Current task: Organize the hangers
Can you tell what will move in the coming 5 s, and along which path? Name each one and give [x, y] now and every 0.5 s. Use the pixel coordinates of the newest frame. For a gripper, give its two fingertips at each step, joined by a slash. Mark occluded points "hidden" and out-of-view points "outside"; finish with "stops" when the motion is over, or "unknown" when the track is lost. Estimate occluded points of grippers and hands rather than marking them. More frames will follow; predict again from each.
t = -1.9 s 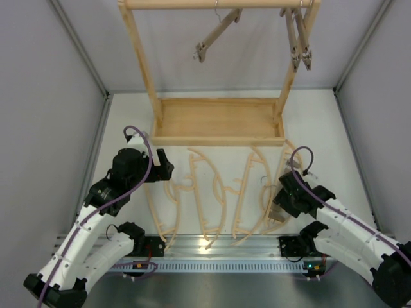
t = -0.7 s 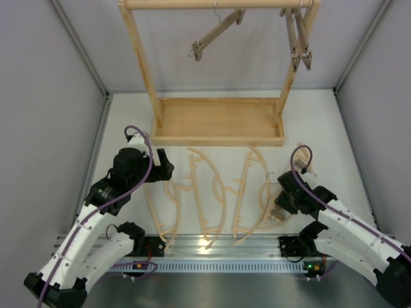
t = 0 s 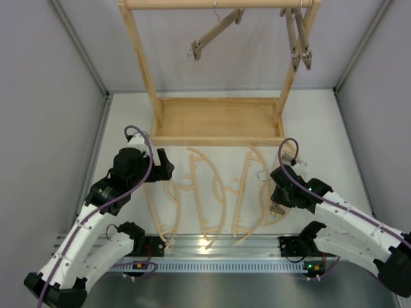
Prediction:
taupe clip hanger: [282, 184] [288, 188] [287, 186] [271, 157] [240, 117] [231, 71] [244, 43] [246, 29] [243, 27] stops
robot's right gripper: [274, 197]/[279, 199] [279, 200]/[284, 202] [279, 200]/[284, 202] [267, 179]/[272, 182] [219, 149]/[223, 151] [222, 87]/[225, 91] [233, 59]/[235, 64] [235, 42]/[236, 47] stops

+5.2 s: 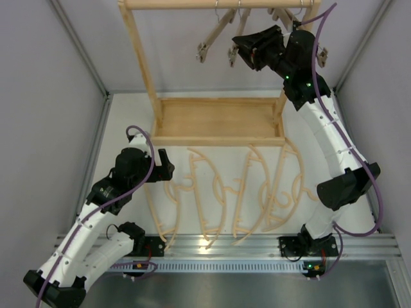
taupe clip hanger: [241, 28] [239, 29] [242, 30] [241, 32] [241, 33] [241, 34] [243, 33] [254, 31] [270, 29] [277, 30] [282, 30]
taupe clip hanger: [216, 31] [218, 30] [221, 32] [221, 33] [221, 33] [221, 32] [228, 32] [242, 30] [255, 29] [265, 30] [271, 30]
robot's left gripper: [151, 168]/[173, 167] [151, 155]/[173, 153] [158, 127]/[180, 124] [147, 139]/[168, 138] [140, 150]/[162, 150] [134, 161]/[157, 161] [133, 164]/[156, 164] stops
robot's right gripper: [234, 39]/[236, 47] [241, 50]/[245, 60] [240, 14]/[251, 21] [178, 40]/[195, 37] [170, 35]/[191, 32] [181, 27]/[205, 25] [198, 20]/[221, 20] [223, 10]/[247, 14] [244, 9]/[267, 15] [268, 9]/[291, 17] [276, 11]/[299, 20]

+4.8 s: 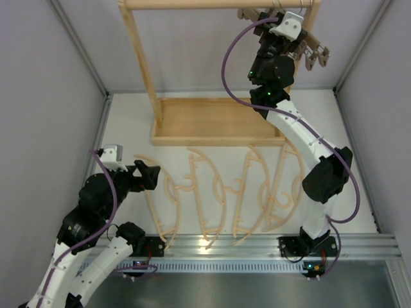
curved beige plastic hanger: [256, 194] [256, 194] [256, 194] [256, 194] [256, 194] [256, 194] [256, 194] [256, 194] [252, 194] [248, 194] [246, 193]
robot's left gripper: [136, 166]/[159, 166] [136, 166]/[159, 166] [135, 166]/[158, 166] [147, 163]/[169, 160] [182, 179]/[204, 181] [228, 205]/[248, 216] [247, 218]/[261, 233] [249, 228]/[254, 234] [250, 229]/[252, 230] [243, 226]/[244, 227] [239, 222]/[241, 223]
robot's right gripper: [274, 9]/[297, 18] [282, 13]/[305, 24] [257, 37]/[284, 43] [302, 102]/[321, 108] [269, 166]/[286, 172] [281, 157]/[297, 166] [285, 156]/[300, 165] [289, 157]/[303, 165] [288, 158]/[302, 166] stops

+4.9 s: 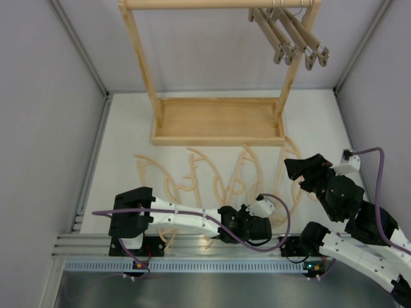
curved beige plastic hanger: [247, 193] [244, 192] [241, 191] [232, 192] [212, 196] [214, 196] [213, 196] [213, 195] [215, 194] [216, 177] [215, 148]
robot's left gripper: [241, 222]/[242, 224] [235, 221]/[236, 222] [234, 217]/[235, 218] [231, 214]/[232, 215] [229, 211]/[229, 211] [209, 224]/[214, 229] [211, 225]/[218, 232] [210, 225]/[213, 228] [212, 225]/[213, 226] [219, 215]/[219, 215] [220, 171]/[220, 171]
robot's right gripper: [287, 159]/[301, 167] [286, 160]/[300, 168] [284, 160]/[299, 168] [283, 161]/[298, 168] [273, 165]/[289, 172] [259, 175]/[274, 180] [259, 174]/[274, 180] [260, 175]/[274, 180] [260, 175]/[275, 180] [263, 171]/[277, 177] [280, 158]/[294, 164]

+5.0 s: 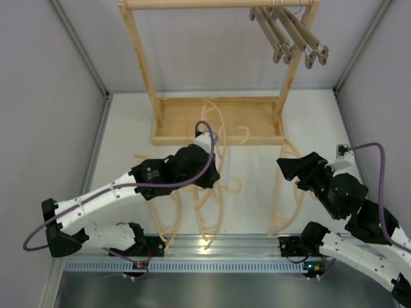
curved beige plastic hanger: [215, 150] [220, 97] [225, 47] [221, 46] [217, 47] [222, 48] [220, 49] [213, 49] [211, 48] [212, 46] [210, 44]
robot's left gripper: [218, 176]/[219, 176] [235, 94]/[236, 94] [232, 61]/[232, 61] [226, 56]/[227, 55] [223, 60]/[224, 60] [213, 65]/[220, 60] [188, 115]/[197, 112] [194, 185]/[208, 185] [213, 206]/[228, 212] [213, 217]/[225, 223] [219, 227]/[221, 228]
robot's right gripper: [279, 159]/[293, 165] [280, 159]/[295, 165] [279, 159]/[294, 165] [278, 159]/[293, 165] [278, 162]/[292, 168] [279, 163]/[293, 169] [283, 164]/[297, 170] [284, 166]/[298, 172] [283, 167]/[297, 173] stops

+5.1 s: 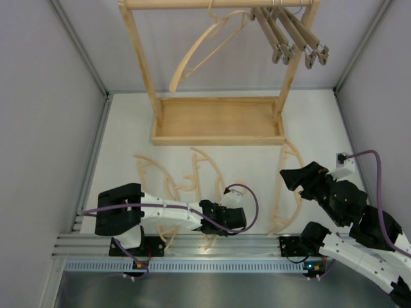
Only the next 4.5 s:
curved beige plastic hanger: [213, 195] [218, 196] [223, 195] [225, 183] [202, 155] [184, 139] [180, 120] [183, 104] [190, 109] [191, 97]
robot's left gripper: [221, 228]/[221, 228] [223, 230]/[223, 230] [227, 228]/[227, 228] [228, 218]/[228, 218] [212, 186]/[212, 186] [196, 158]/[196, 158] [190, 133]/[190, 133] [186, 116]/[186, 116] [192, 124]/[192, 124] [194, 123]/[194, 123]

